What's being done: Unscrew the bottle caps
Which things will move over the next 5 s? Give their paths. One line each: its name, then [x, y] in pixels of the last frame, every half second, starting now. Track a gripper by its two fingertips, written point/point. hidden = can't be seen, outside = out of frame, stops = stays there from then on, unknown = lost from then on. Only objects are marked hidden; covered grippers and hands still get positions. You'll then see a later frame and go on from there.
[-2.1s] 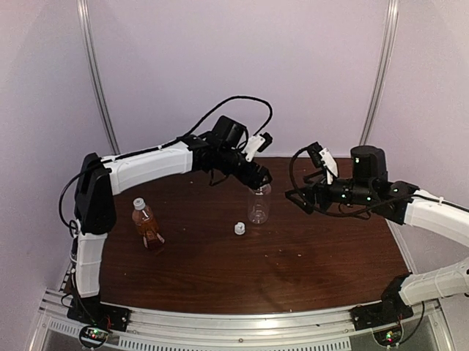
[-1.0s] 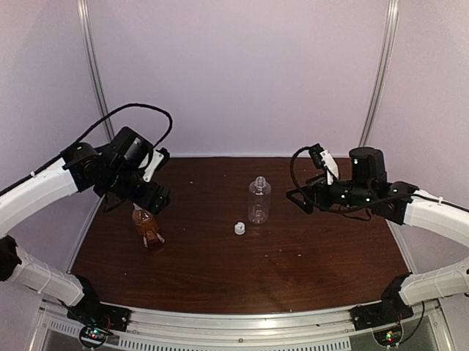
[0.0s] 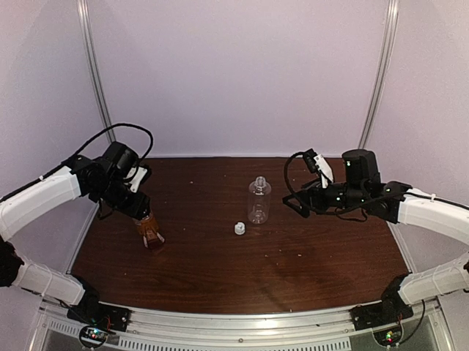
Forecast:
amber tea bottle with red and gold label: [148, 226] [151, 225] [169, 222] [204, 208] [231, 202] [242, 197] [245, 198] [245, 201] [241, 215] [243, 210] [245, 202]
white screw cap of the tea bottle: hidden hidden [155, 200] [180, 181] [203, 171] [214, 169] [216, 171] [218, 174] [222, 186] [233, 172] [239, 162]
robot's left gripper: [134, 206]/[149, 212] [139, 203]/[148, 206] [154, 201]/[161, 204] [184, 183]/[188, 187] [209, 174]/[212, 176] [218, 173]/[221, 175] [220, 175]/[224, 178] [222, 177]/[226, 180] [217, 165]/[228, 177] [226, 151]/[227, 168] [246, 152]/[244, 163]
robot's right gripper: [284, 200]/[302, 189] [283, 202]/[301, 191] [282, 200]/[300, 190] [258, 206]/[271, 188] [243, 214]/[253, 188] [239, 211]/[249, 187] [238, 216]/[248, 193] [239, 216]/[246, 198] [240, 229]/[245, 213] [241, 225]/[242, 210] [244, 212]/[244, 198]

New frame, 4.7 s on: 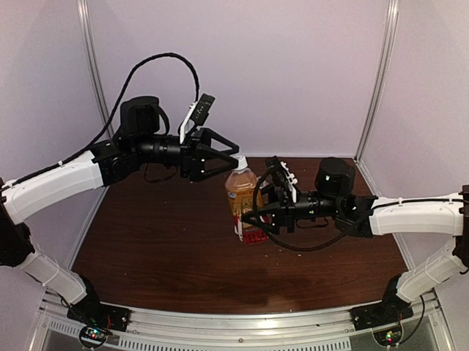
amber tea bottle with red and gold label: [245, 203] [245, 201] [245, 201] [246, 201] [250, 194] [253, 190] [252, 197] [251, 201] [251, 204] [252, 201] [255, 193]
robot's left gripper: [238, 150]/[237, 164] [247, 147]/[244, 157] [250, 151]/[247, 159] [250, 156]/[249, 160] [250, 151]/[253, 153] [248, 145]/[256, 146] [239, 131]/[248, 142] [246, 141]/[241, 156] [252, 150]/[246, 161] [252, 158]/[249, 165] [253, 151]/[254, 156]
robot's right gripper: [243, 217]/[243, 203] [243, 213]/[243, 200] [243, 215]/[242, 202] [243, 216]/[243, 203] [244, 206]/[250, 193] [248, 199]/[256, 185] [248, 215]/[250, 198] [250, 218]/[247, 202] [249, 220]/[246, 205] [250, 218]/[246, 202] [251, 207]/[254, 192]

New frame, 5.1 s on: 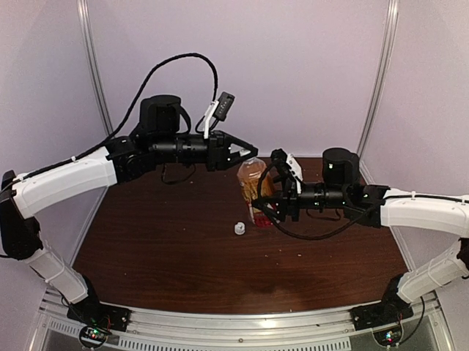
amber tea bottle with red and gold label: [257, 189] [260, 187] [259, 196] [256, 204] [256, 205] [256, 205] [256, 200] [259, 191] [261, 190] [258, 199] [256, 203]
white screw cap of the tea bottle: [247, 154] [247, 154] [249, 161] [245, 167] [243, 168] [243, 167] [244, 162] [246, 155] [248, 156] [246, 164] [245, 166]
robot's left gripper: [253, 150]/[257, 153] [248, 150]/[258, 152] [241, 143]/[248, 155] [250, 147]/[245, 166] [257, 156]/[252, 165] [257, 163]/[252, 172] [255, 158]/[253, 164] [252, 148]/[259, 150] [243, 141]/[255, 149] [240, 139]/[237, 155] [252, 153]/[246, 167]
robot's right gripper: [253, 203]/[258, 189] [255, 200]/[262, 186] [256, 211]/[258, 195] [255, 220]/[251, 204] [255, 222]/[250, 206] [255, 222]/[250, 207] [255, 218]/[251, 203] [257, 202]/[262, 187] [258, 203]/[263, 187] [258, 218]/[255, 202] [257, 221]/[251, 205]

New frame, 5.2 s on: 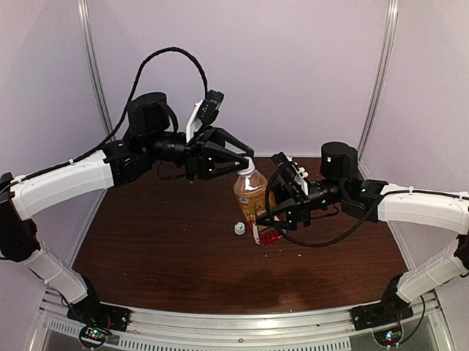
amber tea bottle with red and gold label: [256, 203] [256, 203] [259, 190] [260, 193] [260, 199] [259, 207] [259, 206] [258, 205] [258, 205] [258, 198] [258, 187]
white screw cap of the tea bottle: [245, 165] [245, 165] [246, 152] [248, 156] [248, 162] [246, 170] [246, 168] [245, 166] [245, 166] [245, 159] [245, 149]
robot's left gripper: [252, 154]/[247, 164] [252, 160]/[248, 168] [250, 149]/[255, 152] [245, 148]/[256, 151] [250, 146]/[250, 157] [253, 151]/[244, 168] [254, 161]/[247, 174] [254, 163]/[247, 178] [254, 160]/[248, 172] [252, 157]/[250, 164] [248, 143]/[255, 146]
robot's right gripper: [257, 220]/[251, 205] [257, 220]/[251, 205] [255, 204]/[259, 190] [258, 202]/[263, 187] [259, 217]/[257, 201] [260, 224]/[254, 208] [259, 222]/[252, 207] [259, 222]/[252, 207] [259, 222]/[252, 207] [256, 218]/[252, 203] [255, 199]/[259, 184]

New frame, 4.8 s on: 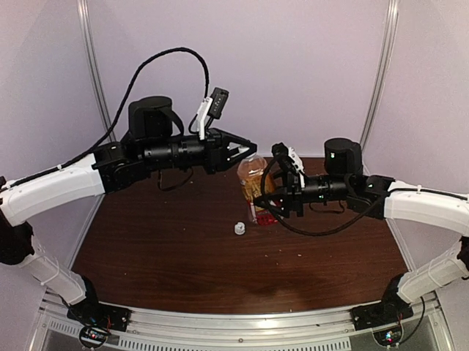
amber tea bottle with red and gold label: [258, 187] [259, 186] [258, 195] [258, 196] [257, 199] [256, 200] [256, 198] [257, 188] [257, 187] [255, 190] [253, 189]
white screw cap of the tea bottle: [245, 149] [246, 150] [247, 158] [248, 155] [247, 158] [247, 159] [246, 157] [245, 150] [246, 151] [247, 151] [246, 147]
robot's left gripper: [250, 145]/[256, 148] [246, 143]/[259, 150] [236, 140]/[238, 155] [252, 148]/[243, 166] [255, 147]/[247, 162] [257, 151]/[251, 161] [256, 151]/[254, 158] [247, 143]/[253, 145] [240, 138]/[251, 143] [240, 131]/[241, 144] [251, 141]/[247, 152]
robot's right gripper: [254, 201]/[257, 187] [255, 200]/[260, 185] [257, 213]/[255, 197] [258, 214]/[251, 199] [258, 217]/[250, 203] [257, 217]/[250, 203] [256, 215]/[252, 200] [253, 200]/[257, 187] [254, 201]/[257, 188] [253, 206]/[252, 191] [249, 204]/[245, 190]

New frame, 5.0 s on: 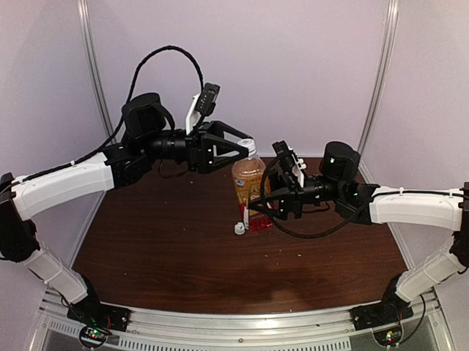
robot's left gripper: [251, 141]/[247, 152] [253, 138]/[249, 147] [253, 142]/[251, 147] [249, 138]/[254, 140] [244, 137]/[254, 142] [232, 122]/[238, 134] [251, 137]/[245, 150] [254, 145]/[249, 152] [253, 146]/[250, 152] [247, 138]/[254, 140] [243, 138]/[257, 143]
robot's right gripper: [249, 204]/[245, 190] [250, 205]/[245, 190] [249, 205]/[245, 191] [248, 196]/[251, 183] [249, 197]/[252, 183] [250, 204]/[250, 190] [252, 210]/[248, 195] [251, 212]/[246, 198] [250, 211]/[246, 197] [248, 197]/[252, 185] [249, 200]/[252, 187]

